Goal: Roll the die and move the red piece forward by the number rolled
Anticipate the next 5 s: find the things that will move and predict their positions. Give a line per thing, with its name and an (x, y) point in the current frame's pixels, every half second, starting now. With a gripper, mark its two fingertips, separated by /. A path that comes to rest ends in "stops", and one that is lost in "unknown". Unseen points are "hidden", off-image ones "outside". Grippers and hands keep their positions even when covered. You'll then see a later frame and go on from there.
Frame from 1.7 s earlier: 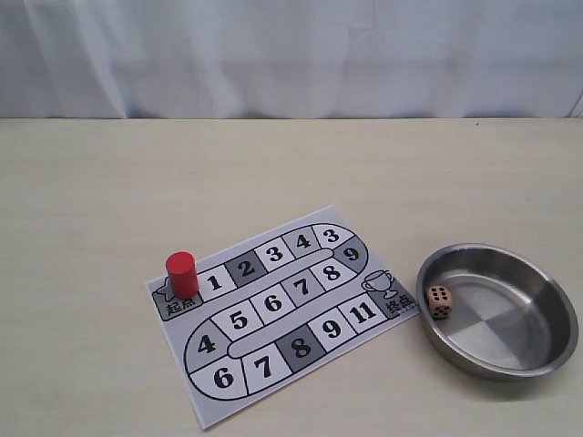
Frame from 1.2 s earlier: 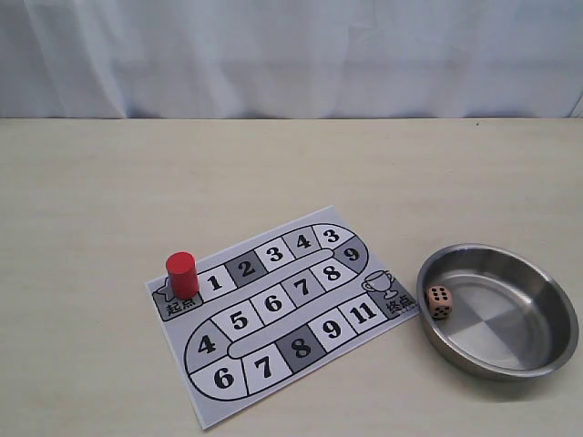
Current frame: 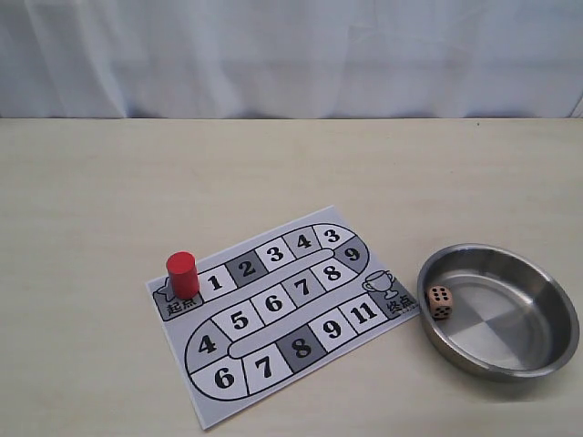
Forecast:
robot's right gripper: outside (520, 242)/(562, 215) (469, 265)/(498, 235) (459, 290)/(484, 262) (439, 295)/(462, 262) (446, 311)/(463, 274) (437, 315)/(456, 280) (433, 315)/(454, 284) (436, 308)/(452, 285) (438, 277)/(459, 257) (425, 202)/(455, 196)

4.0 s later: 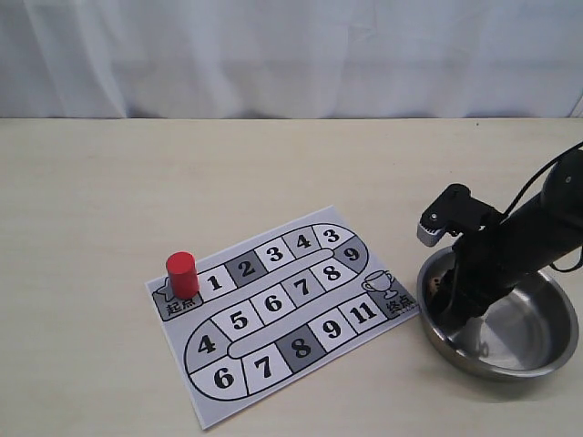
wooden die: (441, 290) hidden hidden (356, 237) (302, 244) (255, 243) (248, 239) stops
robot's right gripper: (436, 308)/(452, 285) (438, 277)/(459, 257) (425, 202)/(455, 196) (375, 194)/(417, 201) (362, 189)/(412, 200) (362, 190)/(412, 200) (363, 191)/(411, 199) (382, 193)/(385, 194) (310, 217)/(313, 216) (265, 249)/(268, 248) (274, 244)/(277, 243)

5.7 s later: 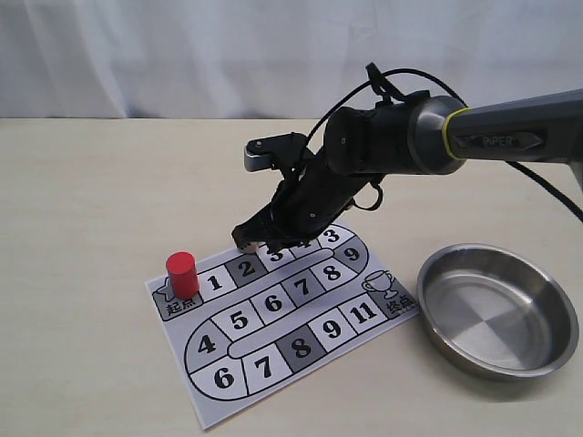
red cylinder game piece: (183, 275) (183, 275) (183, 275) (183, 275) (183, 275) (185, 274) (191, 272) (200, 271) (212, 266) (235, 249) (241, 255)
robot's right gripper: (270, 247)/(272, 246) (270, 250)/(273, 249) (255, 247)/(290, 235) (180, 260)/(228, 234) (145, 262)/(193, 232) (151, 273)/(197, 243) (161, 270)/(188, 252) (179, 248)/(206, 233) (183, 256)/(210, 241) (218, 234)/(244, 222) (219, 247)/(245, 235)

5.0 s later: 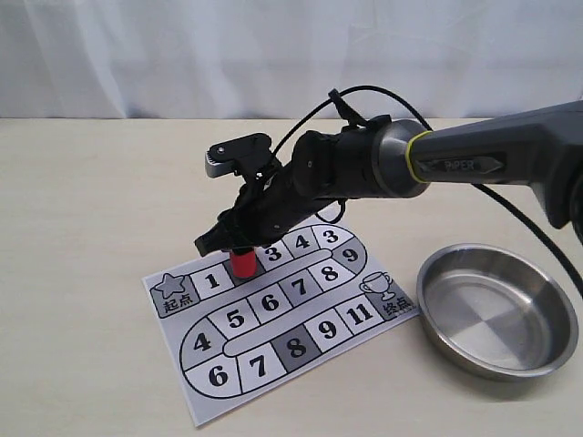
red cylinder game piece: (241, 255) (253, 252) (270, 248) (280, 246) (283, 228) (295, 224) (308, 223) (317, 203) (322, 209) (324, 218) (340, 215)
robot's right gripper: (219, 247)/(245, 235) (219, 219)/(245, 206) (248, 209)/(274, 199) (258, 238)/(283, 226) (256, 228)/(282, 216) (281, 202)/(307, 192) (283, 226)/(308, 216) (285, 205)/(311, 196) (308, 211)/(333, 205) (307, 211)/(333, 204) (320, 200)/(346, 194)

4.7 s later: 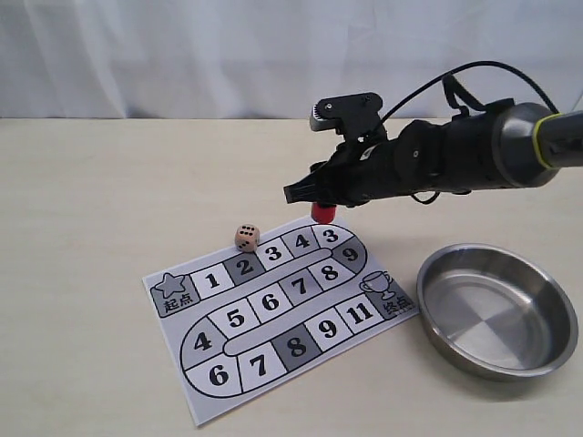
red cylinder game piece: (323, 202) (355, 226) (355, 230) (354, 233) (353, 236) stops
robot's right gripper: (306, 191)/(333, 185) (338, 214)/(365, 208) (341, 218)/(369, 213) (335, 229)/(363, 225) (333, 240)/(365, 234) (328, 233)/(370, 225) (332, 165)/(377, 162) (388, 191)/(411, 192) (534, 224)/(537, 224) (544, 223)/(547, 222) (577, 184)/(581, 184)

